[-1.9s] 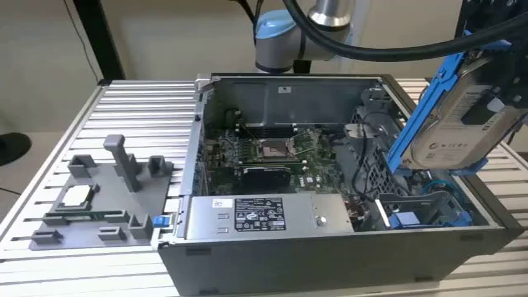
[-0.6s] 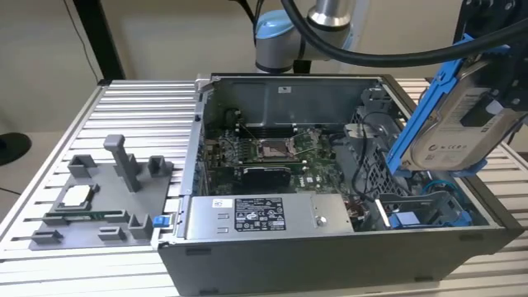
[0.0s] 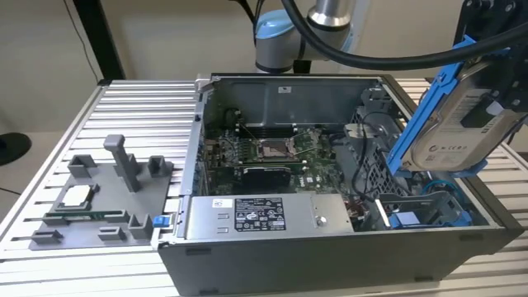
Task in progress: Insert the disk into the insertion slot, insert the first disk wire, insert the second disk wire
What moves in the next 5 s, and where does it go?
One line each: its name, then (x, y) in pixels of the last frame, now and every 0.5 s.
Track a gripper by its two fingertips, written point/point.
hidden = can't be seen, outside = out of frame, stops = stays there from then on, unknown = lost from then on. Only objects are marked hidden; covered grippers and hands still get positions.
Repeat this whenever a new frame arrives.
hard disk in blue caddy: (468, 114) (468, 114) (467, 116) (464, 121) (462, 126) (460, 131) (459, 134) (458, 137) (457, 141) stops
gripper: (464, 118)/(464, 118) (464, 118)/(464, 118) (464, 119)/(464, 119) (461, 124)/(461, 124) (458, 129)/(458, 129) (456, 134)/(456, 134) (456, 138)/(456, 138) (455, 142)/(455, 142) stops

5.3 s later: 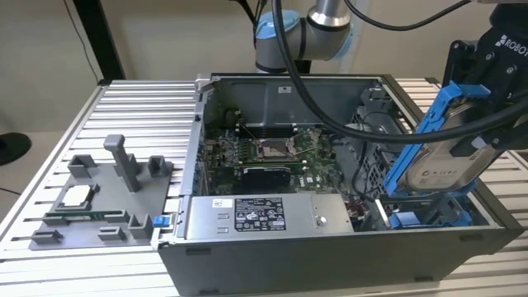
hard disk in blue caddy: (456, 144) (456, 145) (455, 148) (454, 152) (453, 155) (452, 158) (452, 158) (452, 159) (450, 162) (448, 165) (446, 168)
gripper: (454, 146)/(454, 146) (454, 148)/(454, 148) (453, 150)/(453, 150) (452, 153)/(452, 153) (453, 156)/(453, 156) (451, 159)/(451, 159) (451, 159)/(451, 159) (451, 159)/(451, 159) (450, 162)/(450, 162) (448, 164)/(448, 164) (445, 167)/(445, 167)

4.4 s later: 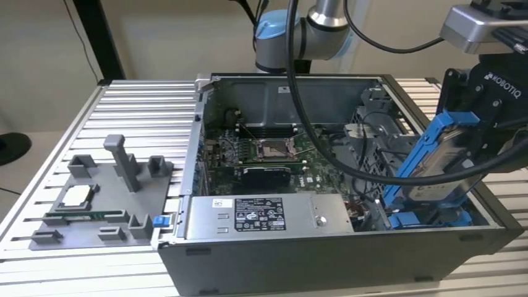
hard disk in blue caddy: (449, 164) (447, 167) (445, 170) (444, 173) (443, 175) (441, 179) (438, 183) (435, 188) (432, 192) (424, 203) (414, 216)
gripper: (448, 164)/(448, 164) (446, 167)/(446, 167) (445, 169)/(445, 169) (444, 170)/(444, 170) (443, 172)/(443, 172) (439, 176)/(439, 176) (436, 181)/(436, 181) (433, 185)/(433, 185) (430, 189)/(430, 189) (427, 193)/(427, 193) (427, 193)/(427, 193)

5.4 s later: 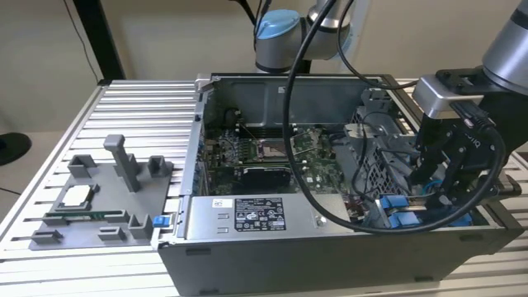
gripper: (416, 164)/(450, 215) (416, 164)/(450, 215) (421, 156)/(457, 207) (428, 144)/(467, 196) (433, 136)/(474, 188) (427, 137)/(466, 188) (414, 136)/(449, 185) (409, 136)/(444, 184) (410, 136)/(444, 183) (410, 133)/(443, 180) (409, 131)/(442, 176)

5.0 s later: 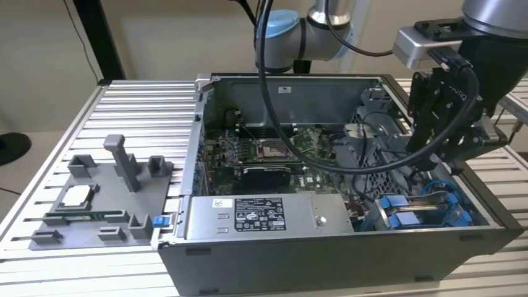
black disk wire with connector: (410, 157) (410, 157) (410, 157) (410, 157) (410, 157) (410, 157) (411, 160) (411, 164) (412, 167) (414, 169) (416, 170)
gripper: (409, 131)/(442, 176) (410, 130)/(443, 175) (406, 128)/(438, 171) (405, 127)/(437, 170) (405, 128)/(437, 171) (416, 156)/(416, 156) (416, 157)/(416, 157) (418, 159)/(418, 159) (421, 165)/(421, 165) (427, 171)/(427, 171) (429, 173)/(429, 173)

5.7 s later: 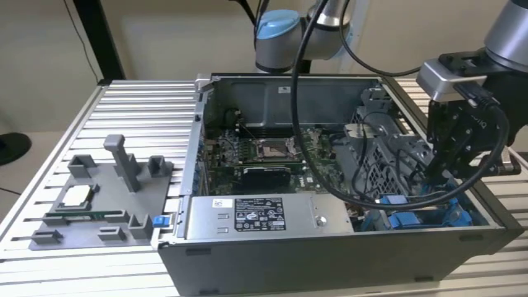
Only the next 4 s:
gripper: (435, 177)/(435, 177) (438, 180)/(438, 180) (439, 182)/(439, 182) (438, 186)/(438, 186) (437, 188)/(437, 188) stops

